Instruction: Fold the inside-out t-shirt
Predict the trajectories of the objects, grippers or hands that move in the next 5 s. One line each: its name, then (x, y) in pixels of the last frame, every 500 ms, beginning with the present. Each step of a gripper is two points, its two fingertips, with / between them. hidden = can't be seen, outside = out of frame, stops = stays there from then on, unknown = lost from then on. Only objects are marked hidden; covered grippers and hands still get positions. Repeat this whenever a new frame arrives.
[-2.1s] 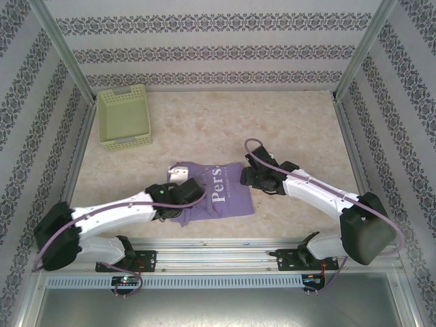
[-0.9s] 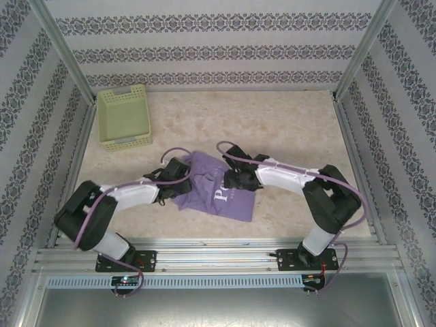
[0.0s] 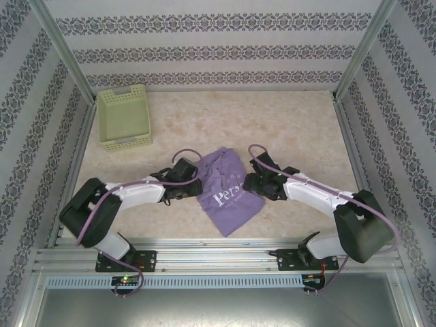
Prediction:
robot's left gripper: (189, 189)/(198, 187) (197, 171)/(209, 170) (208, 180)/(224, 188) (214, 173)/(215, 174) (195, 155)/(196, 155) (183, 157)/(198, 160) (200, 170)/(212, 177) (197, 154)/(197, 155) (190, 150)/(202, 150) (183, 157)/(197, 155) (194, 158)/(199, 158)
robot's right gripper: (249, 185)/(265, 190) (238, 198)/(254, 201) (257, 183)/(272, 188) (248, 192)/(262, 195) (242, 194)/(257, 196) (242, 192)/(257, 194) (242, 191)/(257, 194) (243, 192)/(258, 194) (247, 182)/(262, 185) (241, 158)/(253, 161) (244, 159)/(249, 160)

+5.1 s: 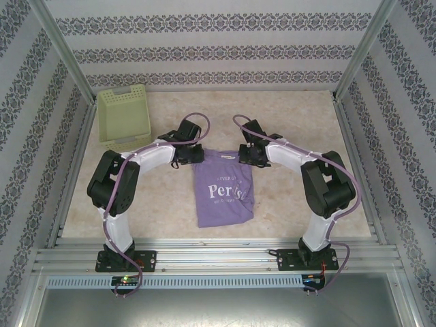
purple t-shirt: (223, 187) (224, 185) (224, 183) (225, 182) (224, 181) (221, 181) (213, 180) stops
robot's left gripper: (197, 158)/(200, 157) (202, 153)/(202, 153) (193, 159)/(193, 159) (178, 156)/(190, 152) (197, 179)/(212, 177) (196, 192)/(210, 191) (181, 184)/(195, 183) (180, 184)/(194, 183) stops
robot's right gripper: (244, 159)/(247, 159) (241, 145)/(241, 145) (242, 146)/(242, 146) (240, 141)/(250, 141) (245, 158)/(254, 159) (250, 155)/(251, 155) (246, 183)/(254, 184) (230, 195)/(236, 196) (228, 203)/(236, 204) (233, 207)/(233, 207) (245, 204)/(245, 204)

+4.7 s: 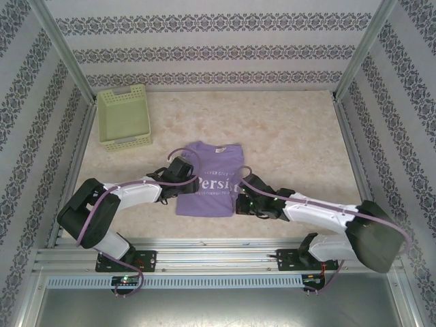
purple t-shirt: (211, 181) (212, 181) (212, 181) (212, 181) (212, 181) (211, 181) (211, 159) (212, 133) (212, 139) (211, 166) (211, 159)
robot's left gripper: (179, 184)/(194, 183) (178, 184)/(192, 183) (180, 187)/(195, 187) (177, 190)/(193, 190) (172, 158)/(190, 154) (182, 154)/(197, 151) (194, 151)/(195, 151) (189, 113)/(189, 113) (195, 143)/(195, 143) (184, 152)/(185, 152) (180, 150)/(181, 150)
robot's right gripper: (238, 206)/(238, 206) (244, 207)/(245, 207) (240, 214)/(247, 215) (243, 207)/(256, 208) (245, 158)/(263, 164) (229, 159)/(244, 163) (230, 159)/(231, 159) (235, 116)/(235, 116) (231, 149)/(231, 149) (232, 153)/(232, 153) (227, 144)/(227, 144)

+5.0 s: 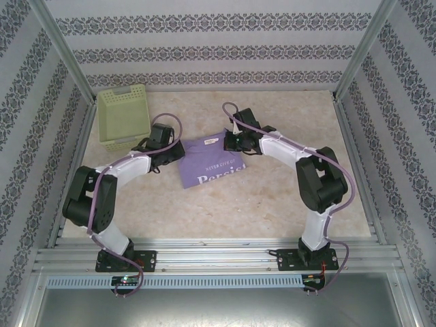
purple t-shirt: (211, 159) (211, 157) (211, 157) (221, 152) (234, 144) (251, 134) (283, 117) (296, 112) (297, 112) (295, 109) (292, 104)
robot's left gripper: (180, 151)/(181, 150) (175, 155)/(181, 152) (171, 147)/(183, 142) (179, 165)/(191, 161) (152, 157)/(171, 149) (129, 163)/(151, 154) (122, 164)/(145, 154) (124, 167)/(147, 158) stops
robot's right gripper: (227, 144)/(227, 144) (227, 142)/(234, 143) (223, 139)/(240, 137) (219, 160)/(236, 158) (206, 160)/(228, 155) (250, 136)/(270, 136) (282, 123)/(302, 125) (303, 115)/(322, 124) (294, 117)/(313, 127) (284, 121)/(296, 132) (258, 114)/(271, 124)

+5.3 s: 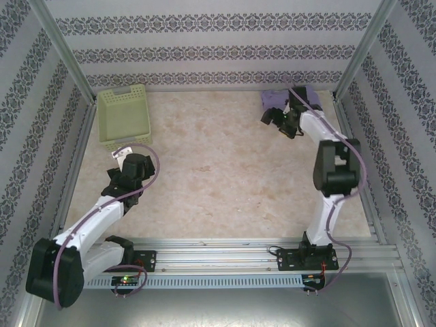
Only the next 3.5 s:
robot's left gripper: (118, 168)/(143, 159) (117, 161)/(142, 158) (123, 159)/(147, 158) (124, 154)/(148, 152) stops
robot's right gripper: (265, 122)/(281, 132) (285, 153)/(308, 158) (284, 148)/(307, 149) stops

